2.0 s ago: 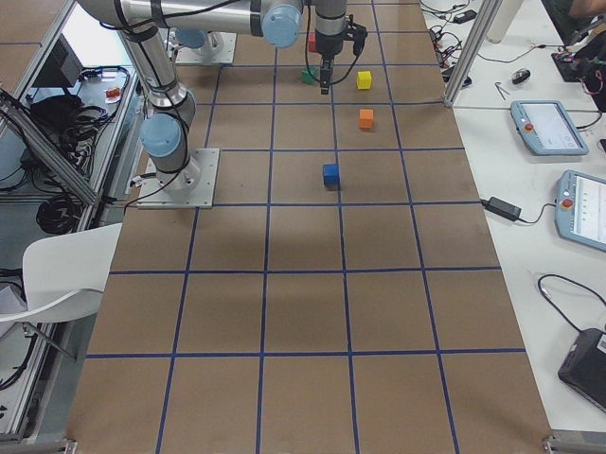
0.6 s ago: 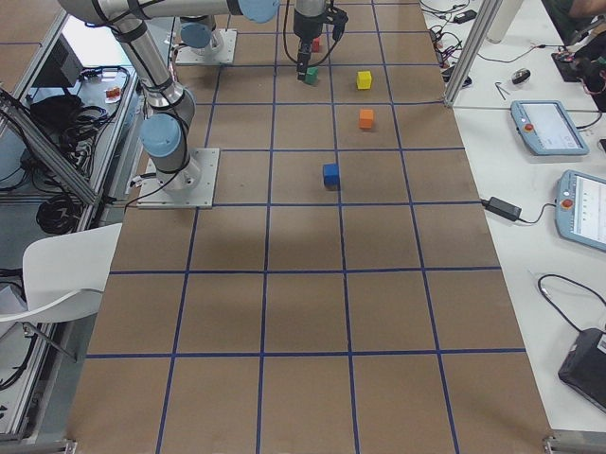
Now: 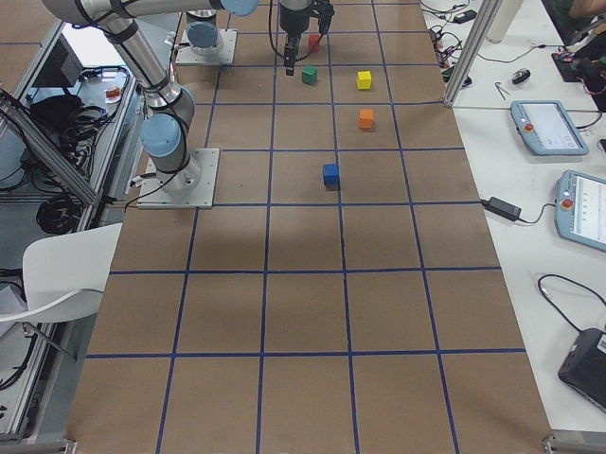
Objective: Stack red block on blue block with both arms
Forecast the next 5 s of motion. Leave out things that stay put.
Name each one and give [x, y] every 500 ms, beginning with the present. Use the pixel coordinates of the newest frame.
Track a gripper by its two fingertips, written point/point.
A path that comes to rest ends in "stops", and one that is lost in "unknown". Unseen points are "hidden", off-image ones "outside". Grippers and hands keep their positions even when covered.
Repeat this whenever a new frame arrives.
red block: [313, 43] [313, 43] [313, 43] [318, 41] [325, 40] [330, 63] [334, 86] [337, 95] stops
robot's left gripper: [322, 12]/[322, 23] [318, 27]/[316, 39] [316, 36]/[314, 47] [321, 39]/[319, 45] [330, 41]/[329, 48] [335, 65]/[336, 72] [335, 86]/[337, 94] [337, 94]/[338, 102] [342, 77]/[344, 90] [339, 18]/[336, 30] outside
robot's right gripper: [295, 55]/[290, 75] [291, 57]/[286, 76] [289, 57]/[285, 76] [289, 57]/[285, 77] [289, 58]/[285, 77] [289, 58]/[285, 77] [289, 58]/[285, 77] [289, 58]/[285, 77] [289, 59]/[285, 78] [299, 63]/[295, 83] [319, 65]/[318, 85]

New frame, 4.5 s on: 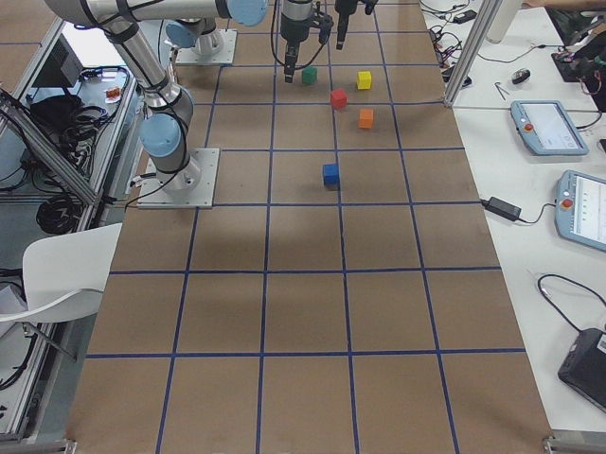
robot's left gripper: [338, 13]/[335, 25] outside outside outside stops
robot's right gripper: [301, 64]/[297, 83] [320, 64]/[319, 84] [334, 62]/[337, 81] [334, 67]/[339, 85] [336, 75]/[341, 92] [336, 83]/[342, 100] [338, 88]/[344, 104] [339, 90]/[344, 104] [340, 87]/[344, 98] [336, 86]/[339, 96] [336, 104]/[337, 115]

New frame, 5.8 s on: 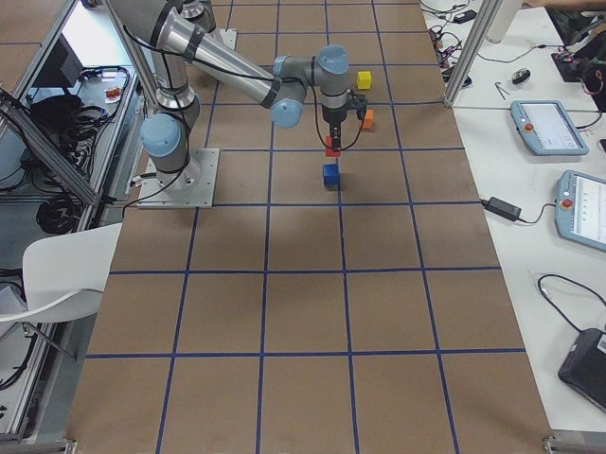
red block: [332, 147] [333, 152] [333, 157] [333, 160] [332, 162] stops
robot's right gripper: [336, 139]/[336, 151] [338, 148]/[338, 160] [337, 151]/[338, 164] [335, 153]/[336, 166] [335, 153]/[336, 166] [334, 158]/[335, 171] [334, 155]/[335, 169] [334, 157]/[335, 170] stops

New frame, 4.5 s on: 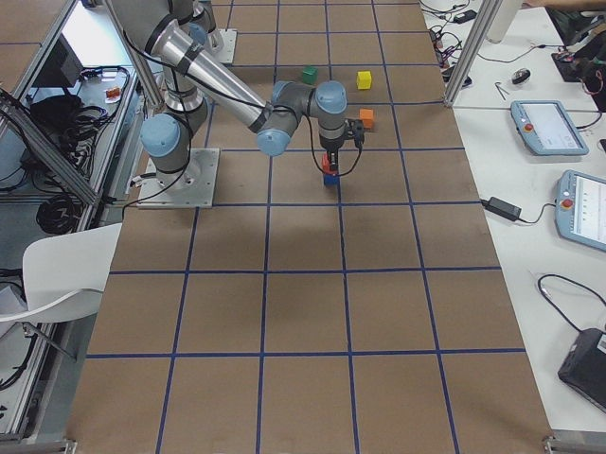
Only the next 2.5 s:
robot's right gripper: [332, 157]/[333, 170] [330, 155]/[331, 172] [333, 150]/[334, 172] [337, 139]/[337, 162] [333, 107]/[332, 129] [330, 74]/[327, 94]

